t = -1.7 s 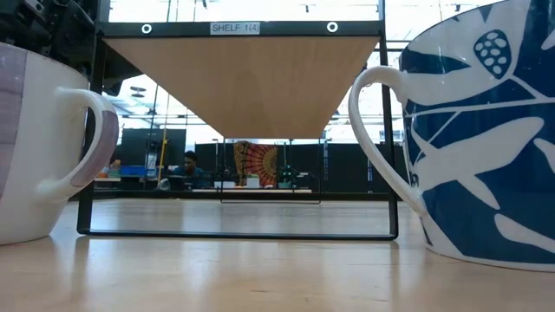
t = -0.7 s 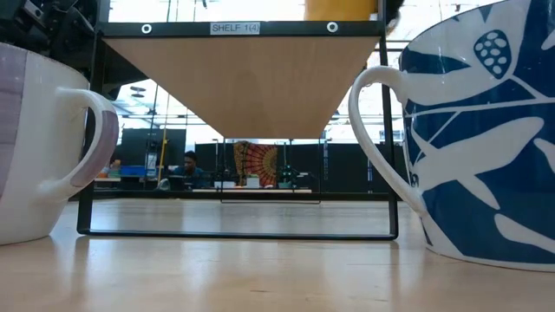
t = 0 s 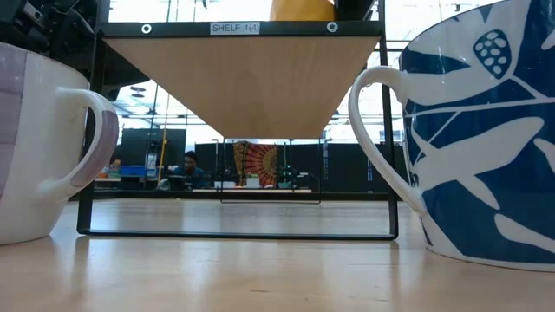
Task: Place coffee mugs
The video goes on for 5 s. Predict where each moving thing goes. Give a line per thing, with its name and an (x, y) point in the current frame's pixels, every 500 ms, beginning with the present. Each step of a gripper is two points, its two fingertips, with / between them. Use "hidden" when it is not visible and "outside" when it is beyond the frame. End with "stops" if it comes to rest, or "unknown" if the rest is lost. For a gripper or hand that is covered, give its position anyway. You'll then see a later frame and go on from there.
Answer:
yellow mug: (303, 29) (303, 31) (303, 35) (301, 39) (297, 41) stops
robot's left gripper: (148, 76)/(137, 64) (148, 76)/(137, 64) (148, 76)/(137, 64) (148, 78)/(137, 65) (147, 79)/(136, 67) (147, 81)/(136, 68) (139, 74)/(124, 59) (117, 74)/(94, 52) (89, 64)/(72, 36) outside outside
robot's right gripper: (336, 53)/(335, 57) (334, 58)/(334, 62) (334, 55)/(334, 59) (335, 64)/(335, 68) (336, 63)/(335, 71) (337, 44)/(336, 59) (339, 18)/(339, 34) (356, 45)/(353, 58) (359, 64)/(355, 71) (345, 71)/(345, 72) (340, 50)/(341, 52)

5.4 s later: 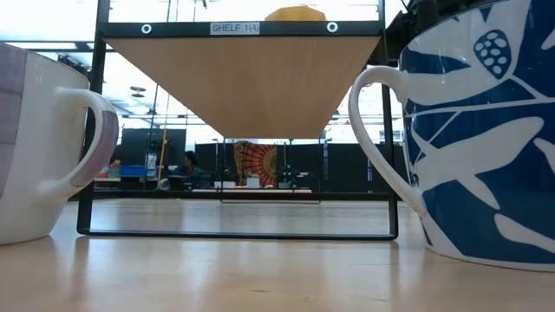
robot's left gripper: outside outside outside outside outside outside outside outside outside outside (39, 108)/(34, 108)
robot's right gripper: (340, 56)/(339, 61) (346, 55)/(341, 59) (346, 55)/(340, 58) (347, 53)/(339, 58) (347, 48)/(339, 54) (350, 44)/(340, 51) (351, 43)/(340, 50) (352, 46)/(341, 54) (351, 46)/(340, 55) (352, 44)/(342, 56) (354, 38)/(343, 50)

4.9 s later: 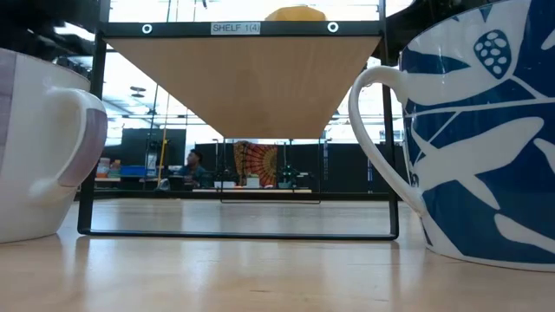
robot's left gripper: (22, 101)/(17, 100) (86, 117)/(82, 116) (88, 133)/(84, 133) (102, 136)/(86, 136) (104, 102)/(84, 99) (42, 61)/(54, 51) outside outside outside/(5, 103) outside/(8, 139) outside
robot's right gripper: (354, 38)/(343, 51) (355, 39)/(343, 51) (356, 43)/(344, 54) (356, 41)/(344, 52) (357, 43)/(344, 54) (350, 65)/(344, 69) (355, 70)/(349, 70) (369, 74)/(360, 74) (374, 72)/(363, 73) (373, 66)/(362, 68) (372, 63)/(361, 66)

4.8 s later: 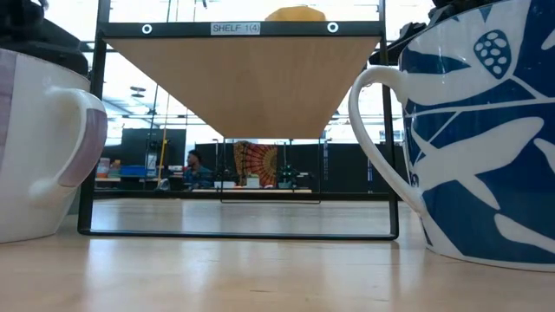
teal mug: (45, 162) (45, 158) (45, 155) (67, 127) (90, 83) (108, 45) (143, 39) (178, 33) (209, 28) (220, 31) (227, 33)
robot's left gripper: outside/(1, 148) outside outside (4, 115)/outside (50, 77)/(45, 76) (71, 37)/(66, 34) (105, 36)/(101, 33) (143, 36)/(140, 34) (174, 50)/(172, 48) (187, 54)/(185, 52) (194, 57)/(191, 53)
robot's right gripper: (372, 63)/(361, 66) (372, 64)/(362, 66) (369, 55)/(360, 61) (366, 40)/(360, 50) (361, 57)/(357, 61) (363, 57)/(357, 60) (362, 54)/(357, 58) (362, 52)/(357, 57) (363, 49)/(357, 54) (363, 44)/(357, 50) (365, 42)/(358, 48)

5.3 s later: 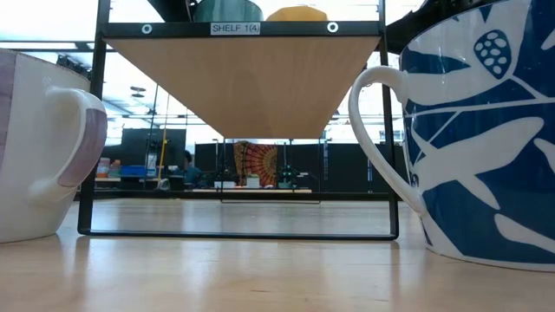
robot's left gripper: (194, 57)/(191, 52) (199, 47)/(193, 40) (192, 28)/(187, 21) outside (154, 24)/(132, 4) (83, 23)/outside outside outside outside outside/(2, 46) outside

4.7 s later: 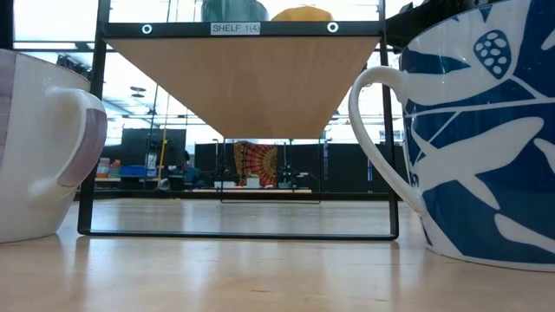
white and lilac mug: (26, 146) (26, 146) (26, 146) (21, 146) (15, 145) (9, 143) stops
robot's left gripper: outside/(3, 54) outside outside outside outside outside outside outside (9, 101)/outside (36, 100)/outside outside
robot's right gripper: (367, 34)/(358, 38) (368, 29)/(359, 34) (369, 26)/(359, 31) stops

